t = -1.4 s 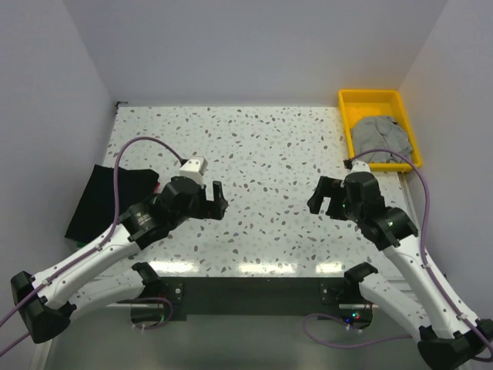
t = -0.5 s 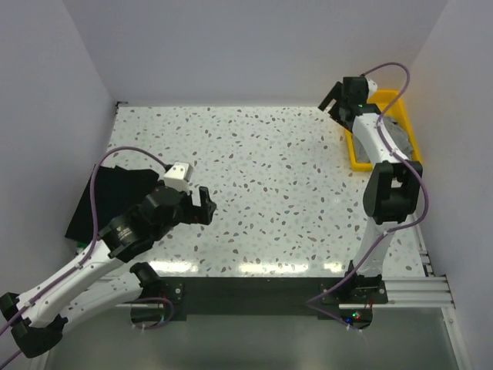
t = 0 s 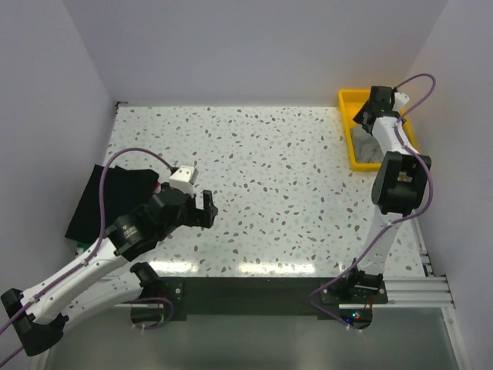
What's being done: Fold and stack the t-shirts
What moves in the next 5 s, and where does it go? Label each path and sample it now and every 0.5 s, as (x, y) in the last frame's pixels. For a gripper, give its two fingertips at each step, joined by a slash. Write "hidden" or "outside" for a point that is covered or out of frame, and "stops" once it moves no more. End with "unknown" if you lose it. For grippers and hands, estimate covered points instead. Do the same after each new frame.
gray t-shirt: (381, 140) (381, 138) (380, 137) (383, 130) (375, 111) (379, 134) (326, 186) (270, 168) (282, 171) (285, 170) (272, 173)
robot's left gripper: (190, 203)/(217, 210) (192, 205)/(219, 212) (193, 205)/(219, 212) (193, 204)/(219, 211) (192, 204)/(218, 211) (192, 204)/(218, 210) (193, 204)/(219, 211) (207, 215)/(232, 219) (244, 223)/(268, 228) (259, 222)/(264, 223) (214, 188)/(214, 188)
robot's right gripper: (363, 123)/(383, 137) (367, 139)/(385, 151) (376, 141)/(376, 141) (395, 94)/(395, 94) (397, 47)/(397, 47) (449, 19)/(449, 19) (320, 67)/(320, 67) (265, 84)/(265, 84) (310, 110)/(310, 110) (320, 113)/(320, 113) (330, 126)/(331, 126)

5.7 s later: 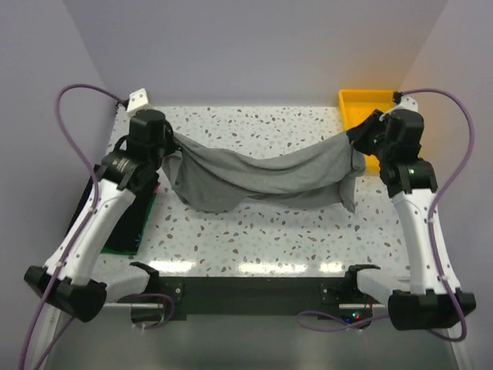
gray t-shirt: (262, 176) (262, 186) (263, 187) (264, 186) (265, 185) (265, 183) (264, 184) (262, 185) (263, 186) (263, 186) (264, 182)
robot's left gripper: (171, 137)/(171, 137) (179, 154)/(199, 147) (189, 211)/(203, 206) (201, 210)/(207, 208) (204, 202)/(204, 202) (202, 190)/(202, 190) (201, 176)/(201, 176) (206, 171)/(206, 171) (180, 208)/(193, 202) (185, 214)/(198, 208) (193, 206)/(206, 201)
robot's right gripper: (349, 132)/(351, 133) (316, 152)/(327, 158) (299, 186)/(310, 189) (270, 202)/(281, 202) (234, 214)/(244, 212) (236, 210)/(236, 210) (235, 193)/(236, 193) (222, 210)/(226, 208) (206, 233)/(219, 224) (210, 219)/(215, 217) (213, 189)/(213, 189)

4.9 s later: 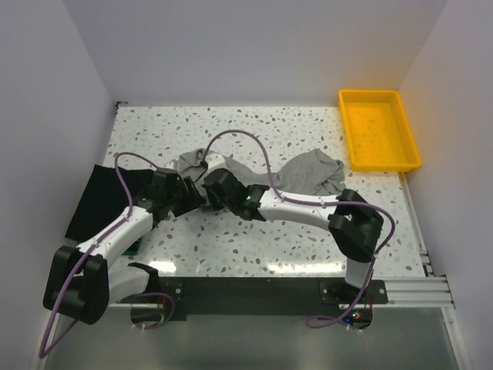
robot's left gripper: (192, 208)/(205, 202) (202, 184)/(211, 180) (204, 174)/(207, 173) (203, 164)/(203, 164) (186, 167)/(197, 161) (195, 178)/(197, 177) (194, 167)/(194, 167) (192, 148)/(192, 148) (195, 147)/(195, 147) (195, 148)/(195, 148) (193, 139)/(193, 139)
robot's right gripper: (212, 196)/(212, 196) (223, 176)/(223, 176) (230, 161)/(230, 161) (233, 169)/(243, 167) (203, 188)/(214, 182) (216, 190)/(217, 190) (232, 179)/(232, 179) (213, 187)/(220, 184) (205, 180)/(222, 176) (221, 182)/(222, 182) (236, 169)/(237, 169)

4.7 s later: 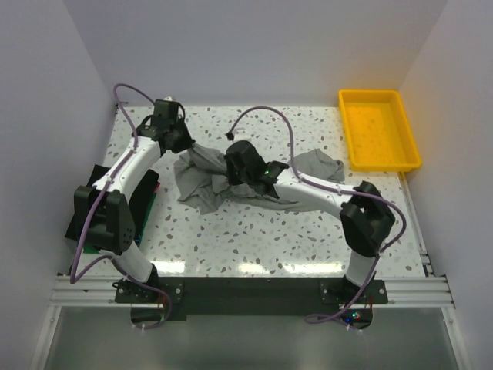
robot's left gripper: (192, 145)/(192, 145) (192, 137)/(192, 137) (183, 154)/(183, 154) (171, 161)/(187, 153) (191, 207)/(208, 203) (217, 222)/(230, 221) (225, 223)/(225, 223) (212, 222)/(212, 222) (201, 229)/(201, 229) (207, 216)/(207, 216) (190, 186)/(190, 186)
robot's right gripper: (229, 173)/(229, 173) (240, 168)/(240, 168) (242, 199)/(253, 195) (254, 213)/(260, 212) (244, 218)/(254, 216) (246, 218)/(248, 218) (244, 216)/(247, 216) (238, 213)/(248, 213) (236, 214)/(246, 215) (243, 207)/(243, 207) (292, 188)/(304, 190)

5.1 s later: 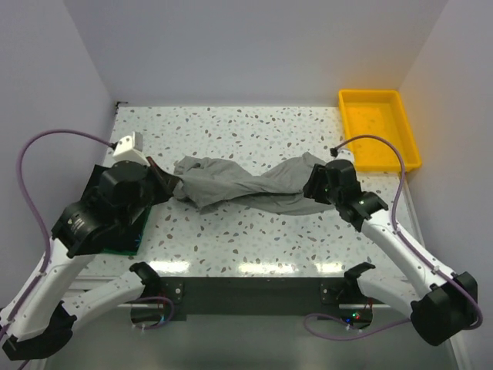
gray t-shirt: (257, 187) (253, 188) (248, 186) (244, 175) (240, 162) (240, 174) (243, 184) (242, 184) (238, 184) (234, 184) (233, 185)
robot's left gripper: (178, 178)/(178, 178) (170, 162)/(170, 162) (159, 139)/(159, 139) (149, 114)/(149, 114) (107, 80)/(107, 80) (137, 130)/(137, 130) (137, 139)/(137, 139) (139, 138)/(139, 138) (139, 138)/(139, 138) (121, 133)/(121, 133) (116, 136)/(116, 136)
robot's right gripper: (305, 187)/(318, 191) (309, 191)/(322, 196) (307, 176)/(317, 180) (315, 163)/(315, 163) (343, 116)/(343, 116) (320, 155)/(329, 159) (319, 198)/(329, 202) (313, 204)/(322, 209) (318, 204)/(319, 204) (339, 174)/(339, 174) (333, 187)/(334, 187)

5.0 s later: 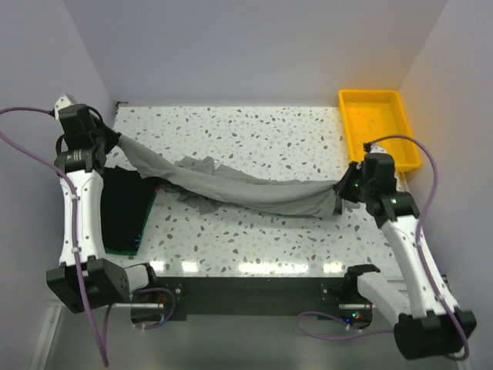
gray t-shirt: (233, 185) (243, 188) (244, 188) (244, 188) (244, 188) (244, 188) (244, 183) (241, 163) (233, 145) (241, 130) (246, 99)
robot's left gripper: (114, 134)/(114, 134) (128, 148)/(128, 148) (133, 149)/(133, 149) (135, 150)/(135, 150) (136, 151)/(136, 151) (136, 151)/(136, 151) (136, 150)/(136, 150) (107, 90)/(107, 90) (72, 49)/(72, 49) (71, 3)/(71, 3) outside
robot's right gripper: (335, 187)/(336, 187) (319, 172)/(330, 178) (321, 194)/(328, 197) (319, 199)/(326, 201) (319, 200)/(326, 203) (323, 202)/(323, 202) (333, 179)/(333, 179) (382, 114)/(382, 114) (413, 86)/(413, 86) (404, 47)/(404, 47) (414, 15)/(414, 15)

